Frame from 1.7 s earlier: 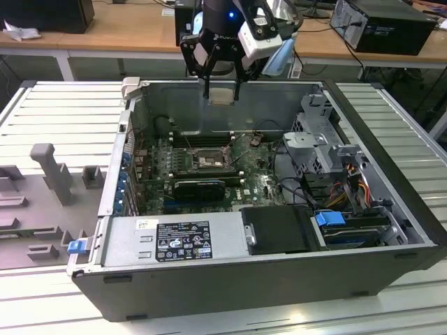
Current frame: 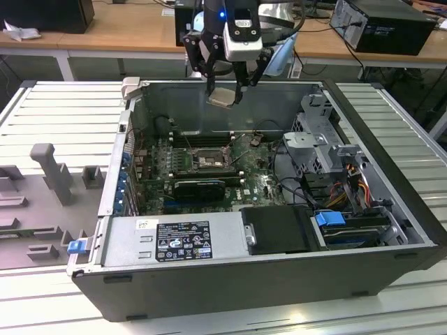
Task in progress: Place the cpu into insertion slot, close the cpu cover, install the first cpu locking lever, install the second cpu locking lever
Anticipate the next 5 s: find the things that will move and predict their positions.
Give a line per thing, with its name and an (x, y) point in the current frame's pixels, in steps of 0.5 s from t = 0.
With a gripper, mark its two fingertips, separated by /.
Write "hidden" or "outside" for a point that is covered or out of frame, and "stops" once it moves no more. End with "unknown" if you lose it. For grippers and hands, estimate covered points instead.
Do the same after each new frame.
gripper: (236, 102)/(213, 96) (237, 104)/(214, 96) (237, 105)/(215, 96) (237, 108)/(217, 98) (237, 110)/(219, 99) (237, 111)/(221, 99) (236, 112)/(222, 99) (236, 113)/(224, 99) stops

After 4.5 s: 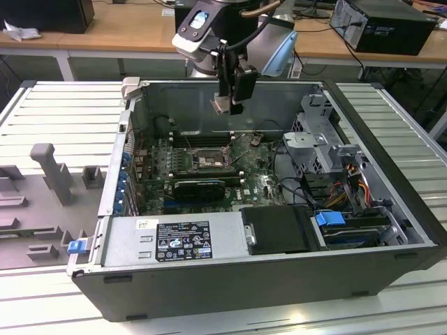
silver CPU chip: (224, 104) (224, 105) (224, 105) (224, 106) (224, 107) (223, 109) (222, 110) (221, 111) stops
gripper: (235, 115)/(226, 100) (234, 115)/(227, 100) (234, 116)/(228, 101) (233, 117)/(228, 102) (233, 119)/(228, 104) (232, 120)/(227, 105) (229, 121)/(225, 106) (229, 122)/(224, 106) stops

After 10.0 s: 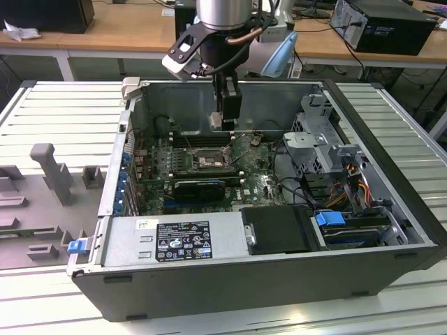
silver CPU chip: (220, 121) (220, 123) (219, 125) (219, 127) (218, 130) (217, 133) (217, 136) (215, 140) (214, 144) (214, 147) (214, 150)
gripper: (227, 131)/(223, 116) (227, 135)/(223, 120) (226, 137)/(222, 121) (226, 138)/(222, 123) (225, 139)/(222, 124) (224, 142)/(221, 127) (223, 146)/(220, 131) (222, 150)/(220, 135) (221, 153)/(218, 138) (221, 157)/(218, 143) (220, 160)/(217, 146)

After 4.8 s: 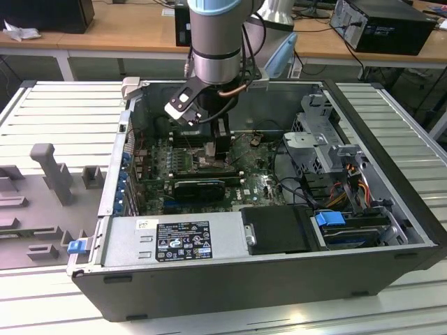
silver CPU chip: (214, 149) (213, 151) (211, 153) (209, 155) stops
gripper: (220, 159)/(217, 145) (219, 161)/(217, 147) (214, 164)/(211, 149) (213, 166)/(211, 151) (212, 167)/(211, 153) (213, 168)/(212, 154) (213, 169)/(212, 154) (213, 170)/(211, 153) (214, 168)/(212, 151) (214, 163)/(212, 147) (213, 155)/(213, 150)

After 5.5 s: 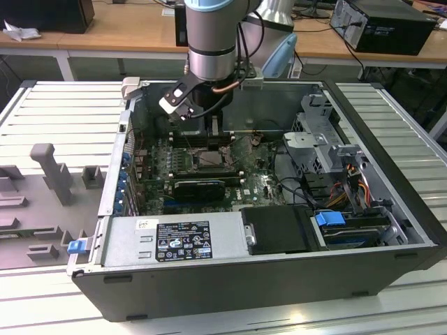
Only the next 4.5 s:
gripper: (213, 151)/(213, 150) (213, 149)/(213, 148) (215, 148)/(215, 148) (216, 148)/(216, 148) (217, 148)/(217, 148) (218, 148)/(218, 148) (219, 148)/(219, 148) stops

